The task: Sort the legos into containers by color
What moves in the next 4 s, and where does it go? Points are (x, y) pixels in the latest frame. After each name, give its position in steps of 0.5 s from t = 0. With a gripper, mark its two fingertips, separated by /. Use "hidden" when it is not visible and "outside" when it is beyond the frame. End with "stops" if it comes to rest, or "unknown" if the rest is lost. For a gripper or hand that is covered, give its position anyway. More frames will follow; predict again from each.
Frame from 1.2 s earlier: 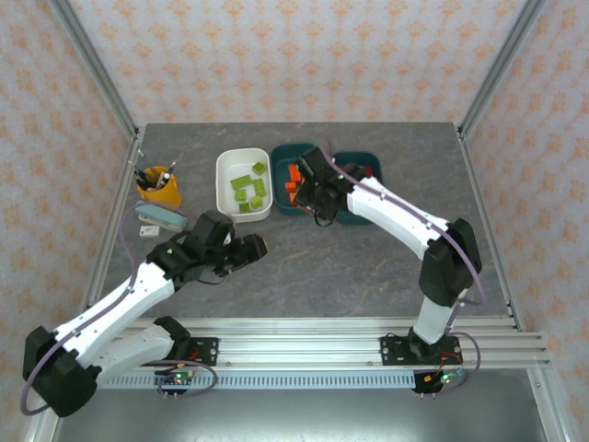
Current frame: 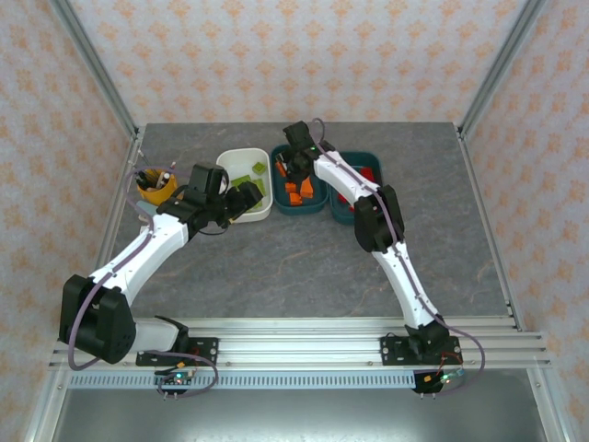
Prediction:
robot's left gripper: (240, 212)/(259, 197) (239, 212)/(258, 197) (228, 218)/(248, 202) (202, 239)/(230, 222) (147, 246)/(183, 229) (153, 237)/(188, 228) (164, 213)/(196, 205) (173, 211)/(205, 206) (173, 210)/(205, 205)
robot's right gripper: (281, 163)/(286, 174) (278, 157)/(288, 176) (291, 154)/(305, 170) (343, 200)/(376, 210) (409, 218)/(443, 234) (412, 218)/(444, 230) (411, 200)/(441, 212) (406, 203)/(436, 214) (405, 202)/(435, 213)

